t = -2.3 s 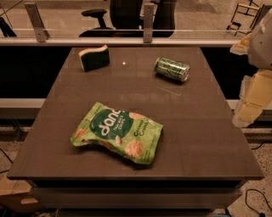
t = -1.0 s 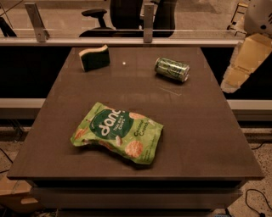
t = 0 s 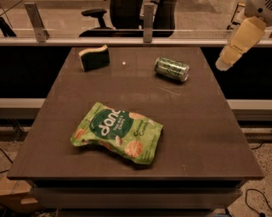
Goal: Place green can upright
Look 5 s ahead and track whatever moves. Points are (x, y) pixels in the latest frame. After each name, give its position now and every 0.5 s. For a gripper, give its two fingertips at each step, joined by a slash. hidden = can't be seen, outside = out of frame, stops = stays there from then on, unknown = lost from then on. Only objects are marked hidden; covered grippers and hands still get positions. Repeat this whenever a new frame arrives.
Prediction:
robot gripper: (221, 68)/(238, 19) (213, 63)/(239, 20) (205, 61)/(237, 22) (200, 60)/(232, 23) (192, 59)/(223, 23) (183, 59)/(213, 24) (176, 62)/(205, 29) (170, 65)/(198, 34) (166, 69)/(193, 40) (162, 73)/(190, 47) (159, 78)/(186, 53)

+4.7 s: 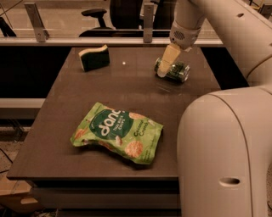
green can: (172, 70) (172, 70) (172, 70) (171, 70) (168, 72) (169, 69) (173, 63) (177, 56) (183, 47) (186, 39) (186, 33)
robot gripper: (161, 75)/(189, 50) (158, 79)/(185, 54) (157, 83)/(183, 58) (158, 85)/(179, 63) (161, 83)/(173, 69) (163, 80)/(174, 66) (167, 73)/(178, 60) (171, 67)/(181, 53) (175, 58)/(186, 44) (178, 51)/(188, 36) (177, 45)/(187, 31)

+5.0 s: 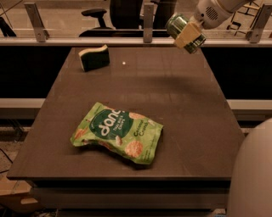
green can: (186, 33) (184, 36) (182, 38) (180, 42) (178, 46) (178, 49) (178, 52) (177, 54) stops
robot gripper: (177, 45)/(187, 31) (175, 45)/(184, 32) (173, 46)/(182, 33) (171, 49)/(179, 37) (169, 53)/(176, 41) (169, 55)/(177, 44) (169, 58)/(176, 46) (167, 59)/(175, 48) stops

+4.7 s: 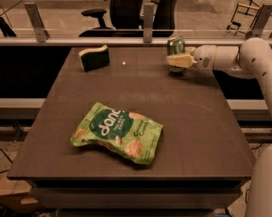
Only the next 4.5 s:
green can: (176, 55) (176, 55) (176, 54) (175, 53) (173, 53) (172, 52) (171, 53) stops
robot gripper: (167, 60)/(174, 49) (167, 60)/(174, 49) (166, 60)/(173, 48) (165, 59)/(172, 47) (164, 58)/(171, 47) (163, 58)/(170, 47) (162, 58)/(170, 47) stops

